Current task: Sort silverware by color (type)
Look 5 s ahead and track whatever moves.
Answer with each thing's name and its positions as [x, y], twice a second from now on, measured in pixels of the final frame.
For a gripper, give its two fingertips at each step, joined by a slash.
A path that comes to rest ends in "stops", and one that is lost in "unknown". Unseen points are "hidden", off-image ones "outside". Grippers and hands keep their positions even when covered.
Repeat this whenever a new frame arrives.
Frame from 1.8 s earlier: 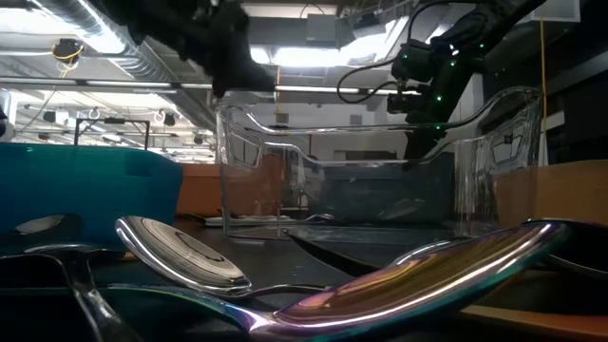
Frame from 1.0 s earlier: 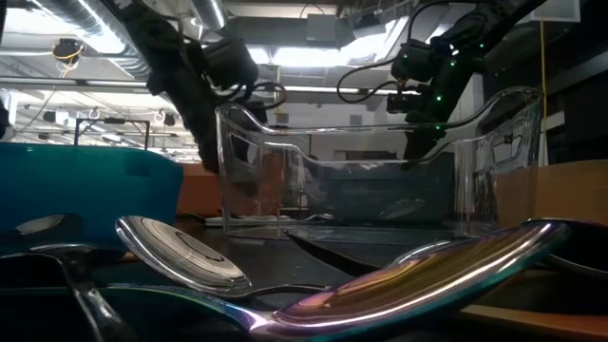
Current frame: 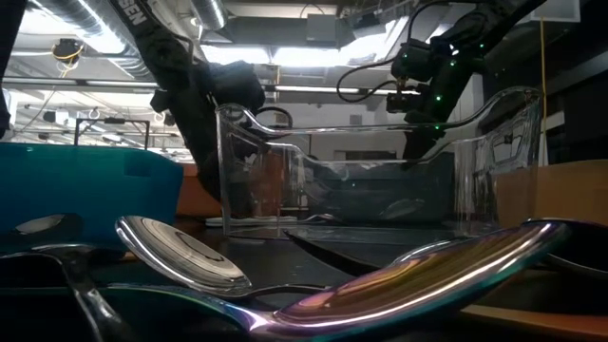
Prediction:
dark metal fork: [226, 219] [229, 200] [232, 181] [236, 161] [226, 139] [225, 147] [217, 158] [206, 171] hidden hidden hidden
left gripper: [237, 219]/[250, 218] [236, 200]/[246, 198] [235, 181]/[243, 179] [234, 161]/[239, 160] [223, 138]/[229, 136] [223, 145]/[228, 144] [216, 156]/[221, 154] [210, 168]/[217, 168] [199, 172]/[216, 173] [186, 174]/[216, 175] [195, 167]/[223, 166]

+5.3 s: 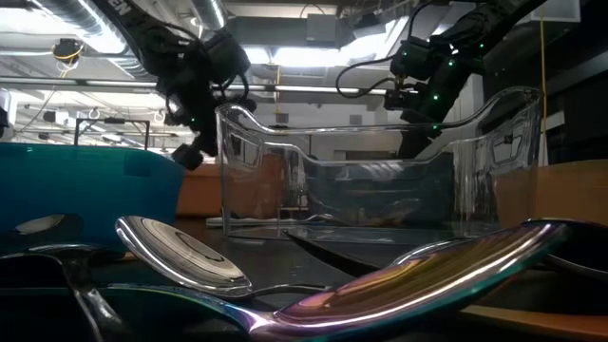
left gripper: [209, 157]/[234, 154] [255, 119]/[275, 111] [293, 100]/[305, 92] [302, 114]/[309, 109] [301, 113]/[308, 108] [282, 90]/[289, 86] [235, 62]/[242, 57] [209, 52]/[215, 46] stops
right gripper: [396, 165]/[403, 167] [396, 165]/[403, 167] [396, 165]/[403, 167] [396, 165]/[403, 167] [368, 139]/[374, 142] [330, 95]/[336, 99] [295, 59]/[301, 65] [280, 103]/[287, 107] [287, 152]/[297, 157] [299, 174]/[315, 180] [301, 178]/[320, 184]

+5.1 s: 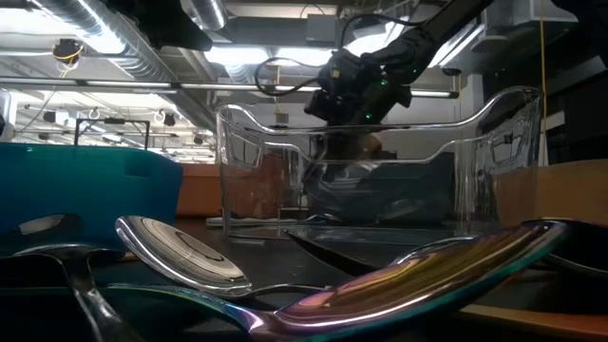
right gripper: [301, 179]/[321, 185] [302, 184]/[323, 190] [304, 204]/[325, 208] [304, 204]/[324, 209] [307, 200]/[327, 204] [311, 195]/[329, 199] [312, 195]/[329, 199] [302, 211]/[320, 215] [298, 218]/[314, 221] stops

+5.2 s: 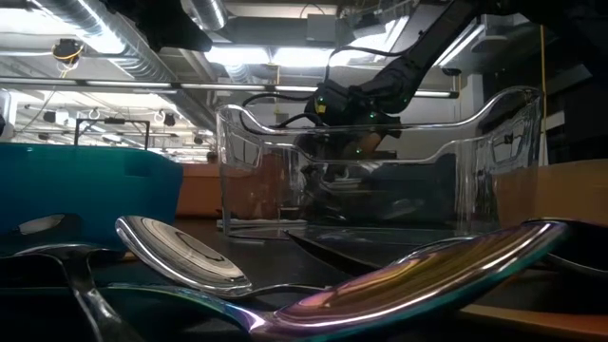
left gripper: [206, 51]/[213, 46] [206, 51]/[213, 46] [206, 51]/[213, 46] [206, 51]/[213, 46] [206, 51]/[213, 46] [205, 52]/[212, 47] [204, 54]/[211, 48] [204, 54]/[211, 48] [204, 54]/[211, 48] [212, 62]/[219, 57] [232, 83]/[240, 78]
right gripper: [298, 218]/[309, 221] [296, 216]/[306, 220] [290, 212]/[301, 216] [278, 208]/[290, 212] [274, 212]/[290, 217] [277, 217]/[294, 220] [278, 218]/[294, 220] [280, 217]/[294, 220] [286, 189]/[297, 193] [307, 150]/[315, 154] [343, 153]/[351, 157]

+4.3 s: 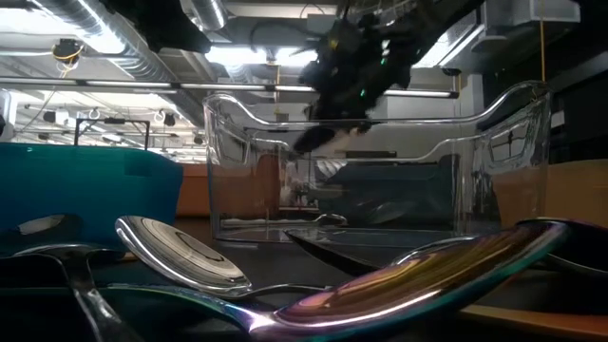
left gripper: [204, 54]/[211, 48] [224, 75]/[231, 69] [244, 95]/[252, 90] [266, 101]/[275, 96] [291, 87]/[301, 81] [298, 122]/[311, 117] [300, 171]/[317, 166] [300, 209]/[325, 205] [301, 215]/[327, 211] [303, 219]/[327, 215] [308, 220]/[327, 217]
right gripper: [293, 148]/[301, 153] [328, 152]/[337, 156] [364, 156]/[372, 159] [385, 158]/[393, 161] [385, 159]/[392, 161] [382, 159]/[390, 162] stops

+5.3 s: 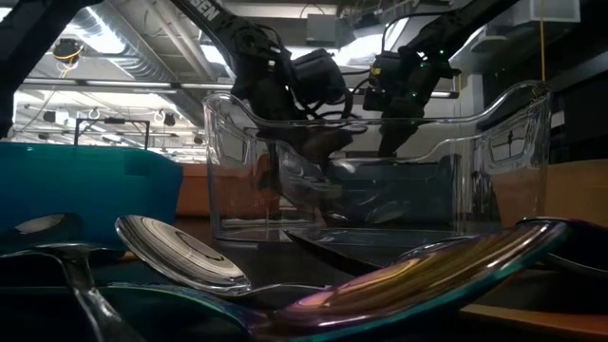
clear plastic bin: [377, 172] [383, 165] [391, 170] [401, 171] [407, 171] stops
white-handled utensil: [281, 222] [283, 222] [286, 222] [298, 208] [300, 166] [286, 157] [267, 158] [249, 159] hidden hidden hidden
left gripper: [313, 222]/[327, 219] [318, 223]/[329, 221] [317, 222]/[326, 221] [311, 206]/[319, 204] [302, 163]/[309, 161] [285, 155]/[292, 154] [265, 157]/[273, 155] [246, 159]/[254, 157] [238, 170]/[256, 168] [234, 178]/[262, 176] [236, 165]/[262, 163]

